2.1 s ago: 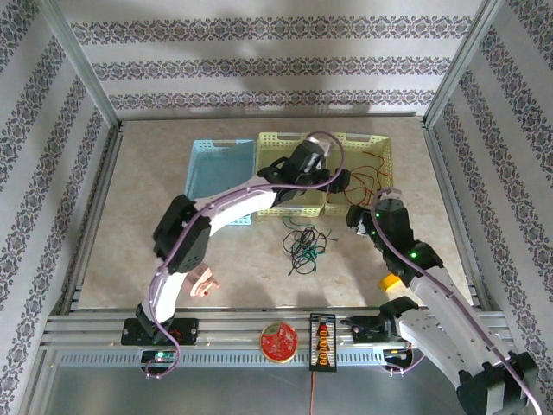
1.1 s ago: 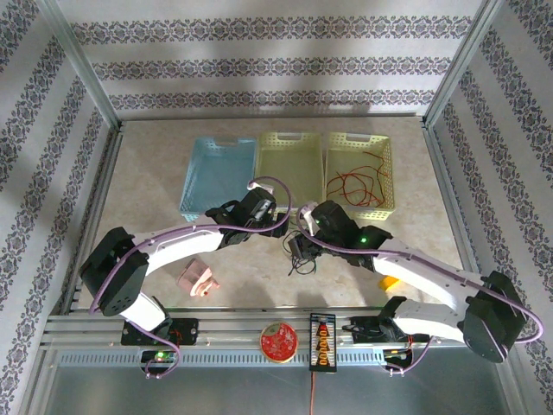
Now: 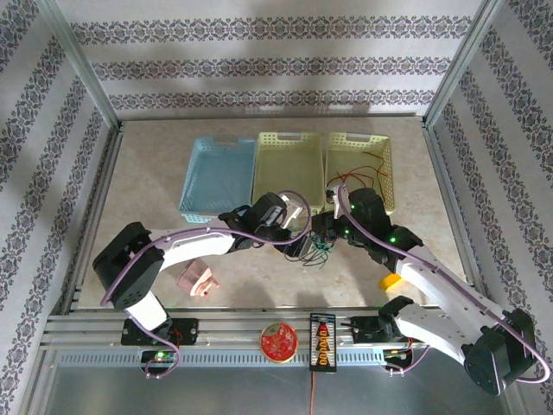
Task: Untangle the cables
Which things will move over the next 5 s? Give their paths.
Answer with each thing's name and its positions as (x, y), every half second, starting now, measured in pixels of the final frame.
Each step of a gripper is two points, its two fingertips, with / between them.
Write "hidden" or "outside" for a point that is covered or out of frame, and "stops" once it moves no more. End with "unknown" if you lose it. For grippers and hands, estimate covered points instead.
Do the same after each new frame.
black cable: (314, 243) (319, 238) (335, 230) (351, 225) (358, 221) hidden hidden (406, 104) (313, 133) (301, 162) (294, 178)
black cable: (305, 247) (308, 245) (303, 245) (298, 243) (291, 242) (283, 242) (275, 242) stops
black cable: (308, 252) (310, 251) (304, 254) (299, 255) (293, 253) (287, 254) (280, 255) stops
black cable: (318, 245) (325, 243) (321, 241) (321, 240) (311, 239) (301, 240) (292, 240) stops
green cable bundle: (317, 249) (319, 247) (316, 243) (319, 240) (316, 240) (307, 241) (299, 243) stops
robot's left gripper: (284, 228)/(307, 244) (302, 240)/(302, 240) (289, 248)/(289, 248) (283, 249)/(283, 250) (272, 245)/(272, 245) (259, 239)/(259, 239) (249, 241)/(249, 241) stops
robot's right gripper: (310, 220)/(311, 220) (321, 207)/(321, 207) (377, 187)/(378, 187) (427, 175)/(428, 176) (454, 173)/(455, 173) (470, 174)/(471, 174) (505, 150)/(505, 150) (455, 65)/(455, 65) (335, 60)/(335, 60) (307, 109)/(307, 109) (294, 153)/(294, 153)

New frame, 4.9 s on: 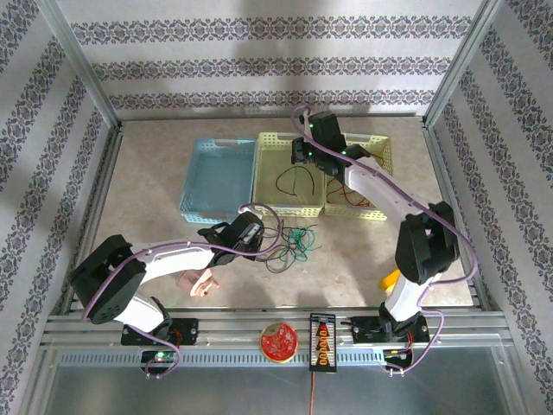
black cable: (273, 242) (273, 242) (273, 242) (273, 242) (273, 241) (274, 239) (275, 236) (278, 227) (273, 195) (249, 162) (269, 170)
black cable: (290, 240) (290, 240) (290, 240) (290, 240) (290, 240) (290, 240) (291, 240) (294, 237) (296, 230) stops
robot's left gripper: (251, 240)/(251, 240) (252, 240)/(252, 240) (255, 234)/(255, 234) (253, 236)/(253, 236) (247, 234)/(256, 237) (244, 228)/(262, 234) (260, 223)/(267, 226) (265, 209)/(265, 209) (251, 177)/(251, 177) (234, 152)/(234, 152) (263, 137)/(263, 137)
robot's right gripper: (296, 146)/(296, 146) (286, 172)/(296, 172) (297, 152)/(311, 151) (278, 235)/(290, 228) (280, 245)/(292, 239) (283, 242)/(295, 237) (287, 245)/(298, 240) (294, 247)/(306, 243) (297, 244)/(308, 242) (300, 245)/(312, 242) (313, 222)/(326, 220)

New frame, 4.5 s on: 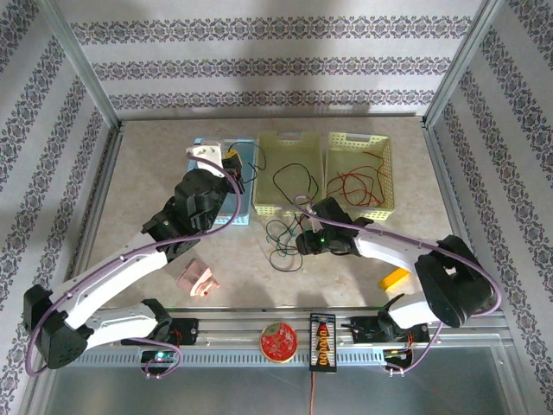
black cable: (249, 162) (269, 170) (289, 178) (292, 182) stops
black cable: (283, 249) (283, 249) (283, 249) (283, 249) (283, 249) (284, 249) (289, 244) (292, 213) (295, 181) (298, 182) (302, 190)
robot's left gripper: (233, 153)/(234, 153) (263, 137)/(263, 137) (276, 153)/(297, 154) (264, 183)/(289, 190) (270, 235)/(289, 249) (274, 237)/(287, 248) (281, 246)/(281, 246) (286, 212)/(286, 212) (283, 183)/(283, 183) (275, 152)/(275, 152) (298, 175)/(298, 175)
robot's right gripper: (300, 245)/(311, 242) (313, 222)/(326, 220) (318, 221)/(332, 220) (313, 229)/(327, 227) (310, 236)/(323, 234) (311, 236)/(324, 234) (312, 235)/(326, 233) (313, 237)/(327, 237) (315, 237)/(329, 237) (315, 235)/(329, 235) (319, 234)/(333, 235)

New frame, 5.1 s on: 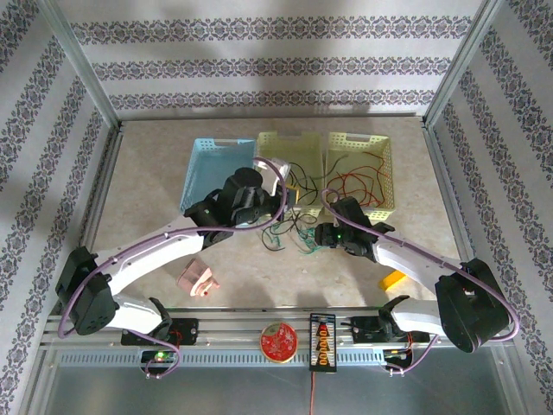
black cable: (302, 192) (292, 191) (281, 191) (271, 183) (262, 165) (241, 154) (205, 144) (242, 130) (280, 135) (284, 164) (281, 178)
black cable: (292, 231) (295, 234) (297, 236) (297, 236) (292, 232) (292, 229) (303, 231) (311, 233) stops
green cable bundle: (302, 237) (304, 241) (305, 244) (305, 245) (302, 242) (304, 242) (311, 242) (316, 243) (319, 244) stops
robot's left gripper: (297, 191)/(297, 191) (301, 224)/(301, 224) (306, 222)/(306, 222) (244, 160)/(244, 160) (238, 154)/(238, 154) (238, 156)/(238, 156) (169, 145)/(170, 145) (226, 126)/(226, 126) (267, 113)/(267, 113) (268, 166)/(278, 166) (278, 170)/(302, 179)
robot's right gripper: (319, 234)/(333, 235) (321, 233)/(335, 234) (323, 232)/(337, 233) (324, 232)/(338, 234) (304, 235)/(317, 233) (300, 233)/(300, 233) (325, 231)/(325, 231) stops

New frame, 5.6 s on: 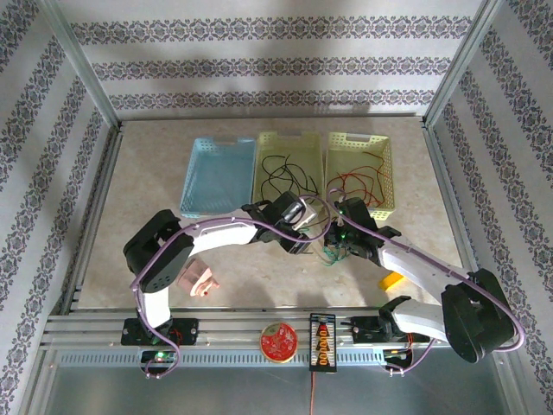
black cable: (314, 233) (325, 229) (326, 229) (328, 231) (326, 231) (322, 232) stops
green cable bundle: (321, 245) (329, 246) (340, 247) (344, 250) (339, 253) (333, 255) (325, 253) stops
robot's left gripper: (291, 230)/(304, 243) (286, 243)/(286, 243) (272, 248)/(272, 248) (269, 247)/(271, 249) (272, 248)/(273, 249) (276, 234)/(289, 247) (287, 224)/(302, 241) (289, 226)/(303, 242) (288, 227)/(302, 243) stops
robot's right gripper: (327, 232)/(328, 232) (338, 230)/(339, 230) (352, 229)/(353, 229) (356, 234)/(358, 234) (375, 232)/(377, 233) (340, 238)/(343, 238) (327, 236)/(330, 236) (323, 219)/(327, 219) (340, 224)/(351, 228) (338, 227)/(347, 231) (334, 222)/(343, 227)

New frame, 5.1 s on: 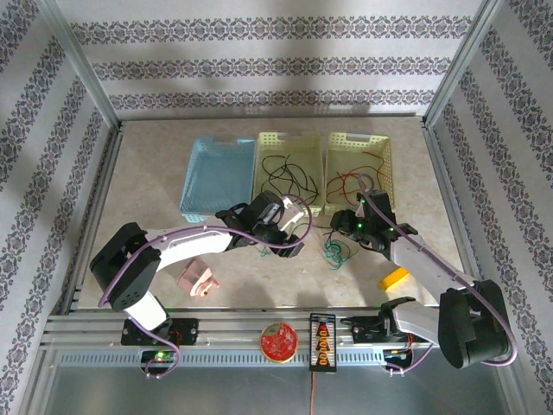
black cable: (319, 233) (321, 232) (322, 231) (332, 228) (339, 228) (339, 210) (337, 180) (317, 176) (301, 174) stops
green cable bundle: (322, 251) (323, 247) (323, 244) (322, 240) (307, 234) (291, 231) (279, 232) stops
robot's left gripper: (285, 229)/(300, 245) (291, 232)/(305, 249) (320, 235)/(331, 250) (330, 240)/(331, 240) (301, 240)/(301, 240) (274, 236)/(274, 236) (274, 237)/(274, 237) (259, 229)/(279, 240) (251, 246)/(266, 253) (260, 249)/(262, 250) (260, 243)/(260, 243)
robot's right gripper: (333, 221)/(342, 226) (332, 229)/(333, 229) (332, 221)/(332, 221) (342, 220)/(342, 220) (350, 222)/(350, 222) (369, 222)/(370, 223) (339, 174)/(340, 175) (300, 163)/(310, 168) (308, 180)/(321, 185) (308, 194)/(320, 197) (283, 225)/(295, 225)

